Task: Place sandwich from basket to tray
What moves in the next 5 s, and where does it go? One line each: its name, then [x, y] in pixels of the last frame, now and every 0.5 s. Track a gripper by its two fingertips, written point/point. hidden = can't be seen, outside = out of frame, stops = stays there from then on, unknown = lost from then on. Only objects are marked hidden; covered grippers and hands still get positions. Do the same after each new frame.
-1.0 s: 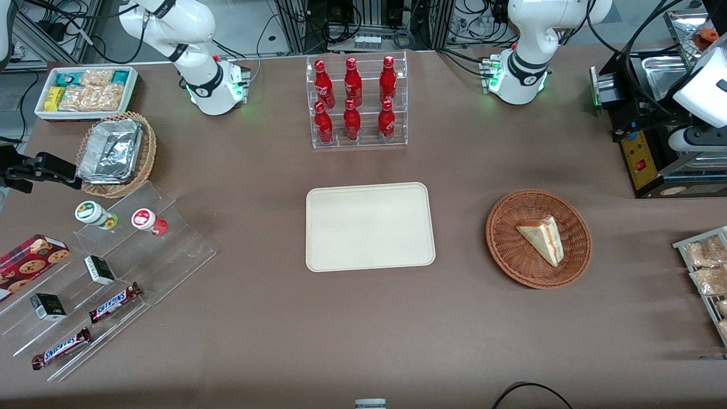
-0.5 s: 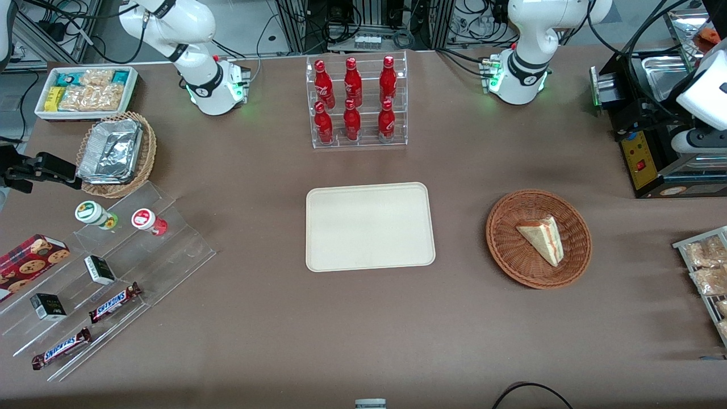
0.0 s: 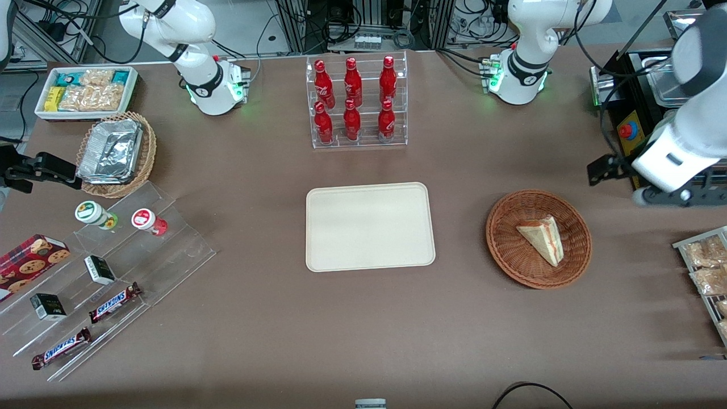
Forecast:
triangular sandwich: [543, 239] [543, 239] [543, 239] [543, 239] [543, 239] [545, 238] [524, 229] [486, 214] [438, 205] [384, 222] [369, 229]
gripper: [593, 182]/[638, 182] [565, 214]/[603, 209] [550, 229]/[579, 216] [539, 237]/[565, 222] [535, 236]/[559, 222] [543, 233]/[551, 228] [555, 216]/[560, 213] [516, 185]/[523, 184] [435, 182]/[441, 182] [381, 205]/[386, 205] [366, 215]/[371, 215]

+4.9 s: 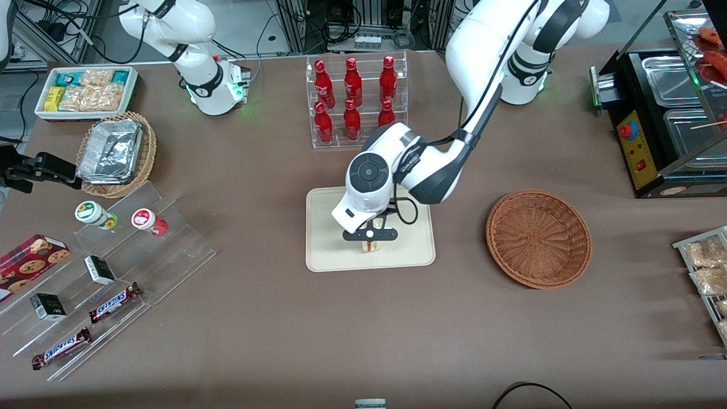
gripper: [368, 215]/[373, 215] [361, 216]/[366, 216] [360, 214]/[368, 215] [352, 215]/[383, 215] [397, 211]/[436, 203] [500, 189]/[543, 175] [582, 165]/[629, 155] [618, 150]/[666, 146] [637, 145]/[685, 144] [643, 129]/[692, 129] [640, 131]/[691, 131]

